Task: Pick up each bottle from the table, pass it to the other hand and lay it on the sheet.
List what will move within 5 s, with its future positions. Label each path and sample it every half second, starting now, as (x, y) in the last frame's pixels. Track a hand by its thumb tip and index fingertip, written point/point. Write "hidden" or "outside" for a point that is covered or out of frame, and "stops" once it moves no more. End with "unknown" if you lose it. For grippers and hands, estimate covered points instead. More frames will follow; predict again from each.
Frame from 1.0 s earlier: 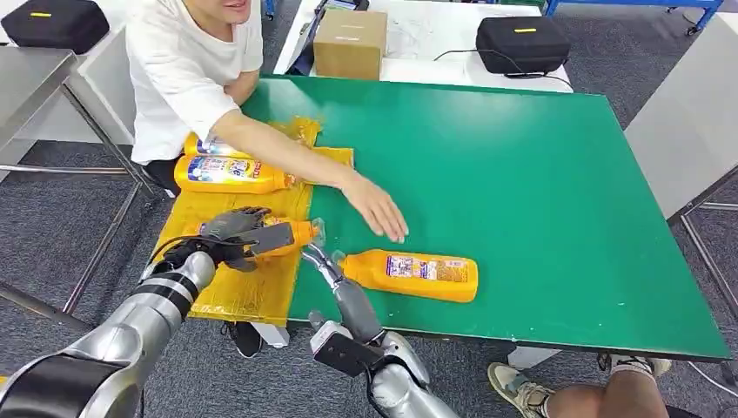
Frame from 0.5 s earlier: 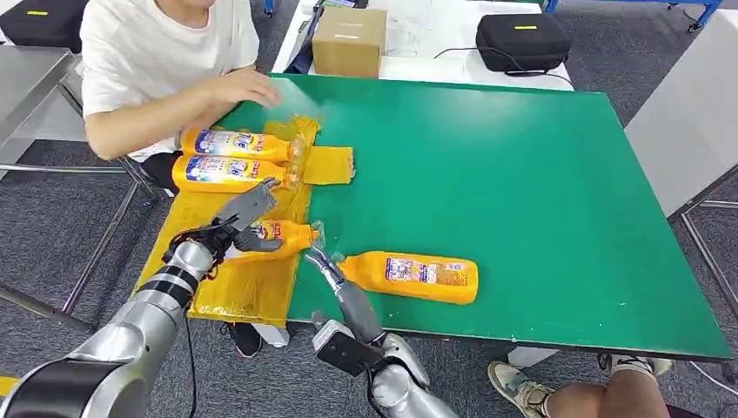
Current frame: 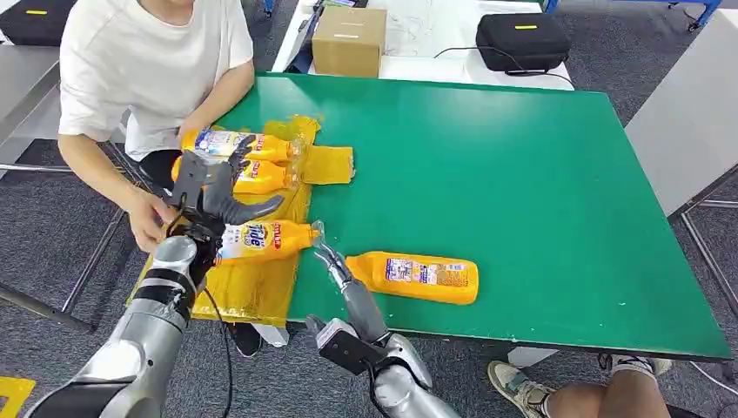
orange detergent bottle: (256, 240) (227, 216) (226, 208) stops
orange detergent bottle: (408, 275) (408, 275) (407, 268) (407, 263) (405, 262) (404, 258) (404, 252) (401, 235) (399, 219) (355, 224) (284, 246)
left robot hand: (283, 199)/(254, 136) (227, 221)/(194, 177) (221, 231)/(181, 192) (221, 236)/(180, 194) (230, 233)/(194, 187) (235, 235)/(202, 190) (234, 236)/(203, 193) (253, 261)/(227, 216) (272, 286)/(251, 238) (304, 325)/(291, 262) (305, 309)/(296, 236)
right robot hand: (310, 320)/(315, 252) (383, 304)/(402, 237) (416, 292)/(433, 226) (433, 281)/(449, 221) (426, 276)/(441, 224) (421, 275)/(435, 227) (417, 269)/(431, 233) (411, 269)/(430, 228) (404, 269)/(428, 223) (364, 279)/(385, 224) (313, 309)/(316, 237)
human hand on the left: (175, 219)/(165, 242) (159, 208)/(157, 229) (188, 126)/(190, 123) (233, 67)/(240, 52) (274, 55)/(286, 43) stops

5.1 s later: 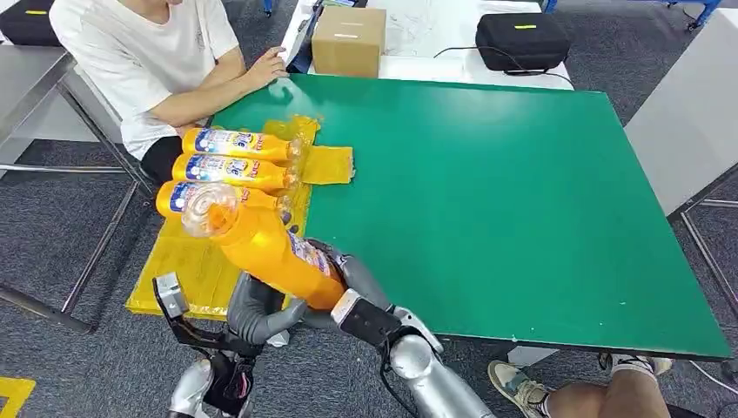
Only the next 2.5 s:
orange detergent bottle: (269, 251) (262, 255) (269, 251) (270, 245) (268, 236) (230, 248)
left robot hand: (303, 303)/(295, 229) (295, 301)/(286, 226) (305, 290)/(283, 227) (302, 280)/(276, 225) (287, 269)/(250, 226) (244, 268)/(225, 231)
right robot hand: (303, 315)/(302, 240) (294, 316)/(291, 241) (291, 313)/(298, 244) (289, 314)/(295, 238) (301, 308)/(301, 251) (318, 303)/(313, 252)

